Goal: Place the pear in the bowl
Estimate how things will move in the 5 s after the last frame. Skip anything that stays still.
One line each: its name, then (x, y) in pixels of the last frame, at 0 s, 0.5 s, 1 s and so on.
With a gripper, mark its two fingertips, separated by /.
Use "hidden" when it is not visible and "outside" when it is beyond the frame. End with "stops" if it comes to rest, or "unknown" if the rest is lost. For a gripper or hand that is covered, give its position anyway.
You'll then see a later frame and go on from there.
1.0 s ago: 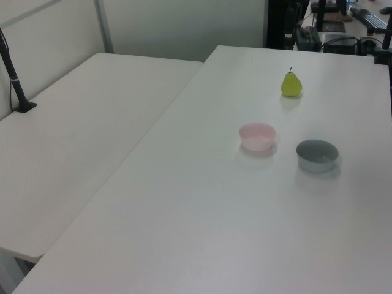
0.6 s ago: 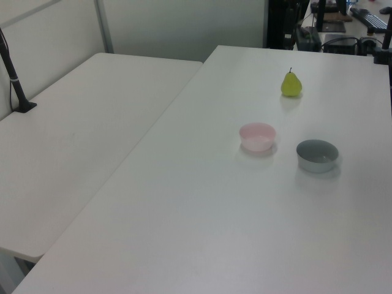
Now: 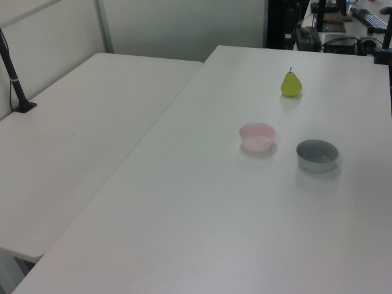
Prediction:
green pear: (292, 85) (292, 85) (292, 85) (292, 85) (292, 85) (292, 85) (291, 85) (292, 82) (296, 65) (298, 49) (293, 40)
gripper: (291, 37)/(287, 46) (292, 32)/(296, 43) (305, 21)/(308, 32) (299, 34)/(300, 47) (297, 56)/(296, 69) (296, 72)/(294, 85) (292, 81)/(291, 90) (293, 80)/(292, 89) (297, 61)/(295, 69) (299, 48)/(297, 54) (292, 29)/(291, 36)

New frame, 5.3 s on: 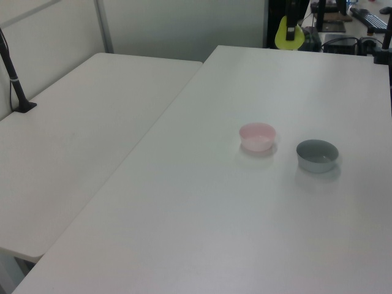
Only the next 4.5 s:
green pear: (290, 35) (274, 63) (263, 97) (257, 118) (257, 129) (256, 131) stops
gripper: (290, 33)/(290, 40) (275, 60)/(274, 68) (265, 94)/(264, 104) (257, 116)/(255, 126) (258, 128)/(257, 139) (258, 124)/(256, 138) (261, 104)/(257, 118) (278, 68)/(272, 81) (297, 36)/(289, 47) (301, 26)/(295, 34)

